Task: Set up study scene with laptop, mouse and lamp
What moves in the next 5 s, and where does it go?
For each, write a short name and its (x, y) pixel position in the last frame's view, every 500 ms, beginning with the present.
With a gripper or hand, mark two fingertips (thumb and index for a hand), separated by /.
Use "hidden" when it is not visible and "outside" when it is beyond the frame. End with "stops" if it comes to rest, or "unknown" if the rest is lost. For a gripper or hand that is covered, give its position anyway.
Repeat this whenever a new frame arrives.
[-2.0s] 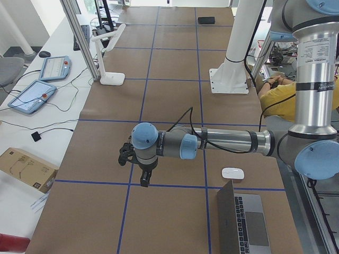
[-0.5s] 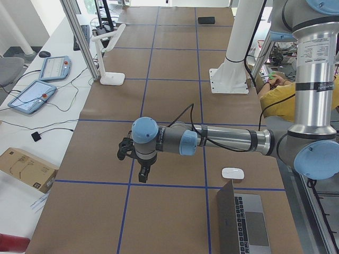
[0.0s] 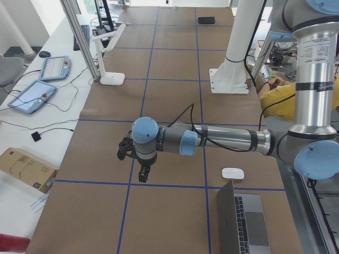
green-handled grabber tool: (271, 78) (271, 78) (272, 77) (272, 77) (272, 77) (272, 77) (274, 76) (276, 75) (277, 75) stops
robot's left gripper: (145, 178)/(151, 160) (145, 177)/(151, 159) (153, 187)/(157, 167) (155, 207)/(155, 184) (165, 224)/(162, 198) (191, 241)/(182, 214) (216, 246)/(199, 222) (248, 222)/(225, 211) (263, 213)/(240, 209) (262, 223)/(239, 221) (261, 226)/(240, 225)

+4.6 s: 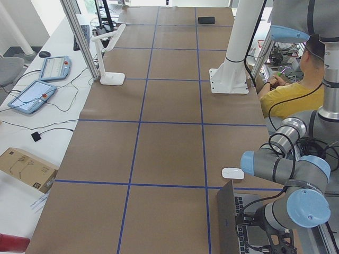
grey laptop: (239, 224) (239, 224) (239, 224) (239, 224) (239, 224) (238, 224) (236, 224) (232, 223) (218, 221) (204, 218) (176, 202)
robot's left gripper: (261, 225)/(239, 223) (261, 226)/(240, 225) (260, 228)/(239, 226) (258, 234)/(237, 233) (256, 234)/(237, 233) (249, 232)/(233, 230) (239, 229)/(232, 228) (232, 226)/(231, 226) (224, 226)/(224, 226) (203, 220)/(203, 220) (164, 199)/(163, 198)

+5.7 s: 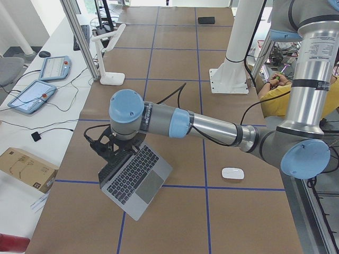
grey laptop: (134, 176) (129, 139) (132, 117) (140, 102) (145, 89) (147, 82) (146, 80) (146, 80) (145, 79) stops
green-handled grabber tool: (279, 77) hidden hidden hidden (286, 66) (281, 72) stops
hand on the right: (279, 74)/(274, 75) outside outside outside (286, 63)/(281, 65) (282, 68)/(276, 71) stops
robot's left gripper: (123, 150)/(122, 149) (113, 114)/(113, 114) (119, 88)/(118, 88) (126, 74)/(125, 73) (133, 65)/(132, 65) (133, 61)/(133, 61) (132, 61)/(132, 61) (132, 62)/(131, 62) stops

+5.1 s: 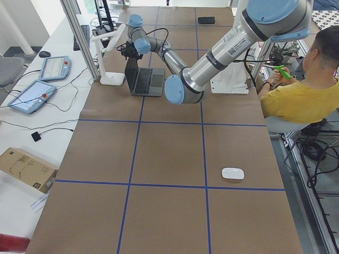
green-handled grabber tool: (281, 71) (281, 71) (282, 71) (282, 71) (284, 70) (286, 69) (286, 70) (284, 73) (282, 75) (279, 76) (277, 77)
hand on the right: (282, 68)/(275, 71) (282, 68)/(276, 71) (283, 68)/(277, 71) (283, 68)/(278, 71) (285, 66)/(281, 70) (287, 65)/(283, 69) (287, 66)/(283, 70) (285, 68)/(281, 72) (283, 71)/(279, 73) (279, 72)/(276, 74) (277, 74)/(273, 75)
robot's left gripper: (136, 62)/(127, 60) (139, 59)/(126, 56) (148, 66)/(136, 59) (147, 90)/(139, 78) (134, 126)/(135, 113) (126, 172)/(135, 156) (128, 188)/(138, 170) (128, 189)/(138, 171) (130, 191)/(140, 173) (132, 193)/(142, 174) (132, 193)/(142, 175)
robot's right gripper: (168, 6)/(167, 3) (168, 6)/(167, 3) (168, 6)/(167, 3) (168, 6)/(167, 3) (174, 5)/(173, 2) (185, 7)/(184, 4) (196, 11)/(195, 8) (202, 17)/(200, 14) (193, 16)/(192, 15) (187, 14)/(190, 13) (184, 12)/(186, 11)

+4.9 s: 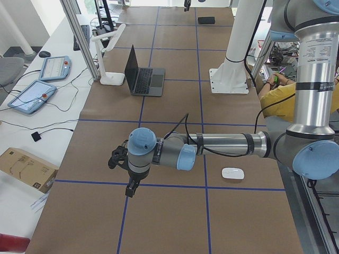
robot's left gripper: (132, 193)/(142, 174) (134, 195)/(143, 176) (137, 197)/(146, 179) (138, 199)/(147, 180) (138, 199)/(147, 180) (138, 199)/(147, 180) (138, 198)/(147, 179) (140, 199)/(148, 180) (142, 198)/(150, 179) stops
robot's right gripper: (185, 13)/(187, 12) (181, 9)/(181, 8) (187, 13)/(184, 10) (190, 15)/(185, 11) (193, 15)/(186, 12) (196, 16)/(188, 15) (195, 17)/(187, 19) (196, 18)/(188, 20) (199, 18)/(191, 20) (203, 18)/(195, 20) (206, 18)/(198, 20)

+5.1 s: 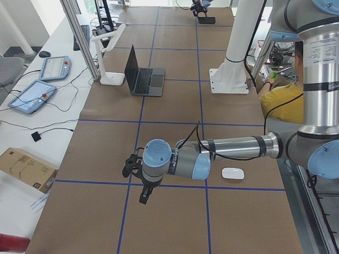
black mouse pad: (207, 20) (207, 20) (207, 20) (207, 20) (209, 21) (208, 20) (200, 18) (191, 16) (183, 14) (172, 10) (162, 7)
robot's right gripper: (206, 18)/(199, 21) (206, 19)/(199, 21) (205, 19)/(199, 21) (205, 19)/(199, 21) (202, 21)/(202, 21) (202, 21)/(202, 21) (200, 20)/(200, 20) (193, 16)/(193, 16) (181, 7)/(181, 7) outside outside

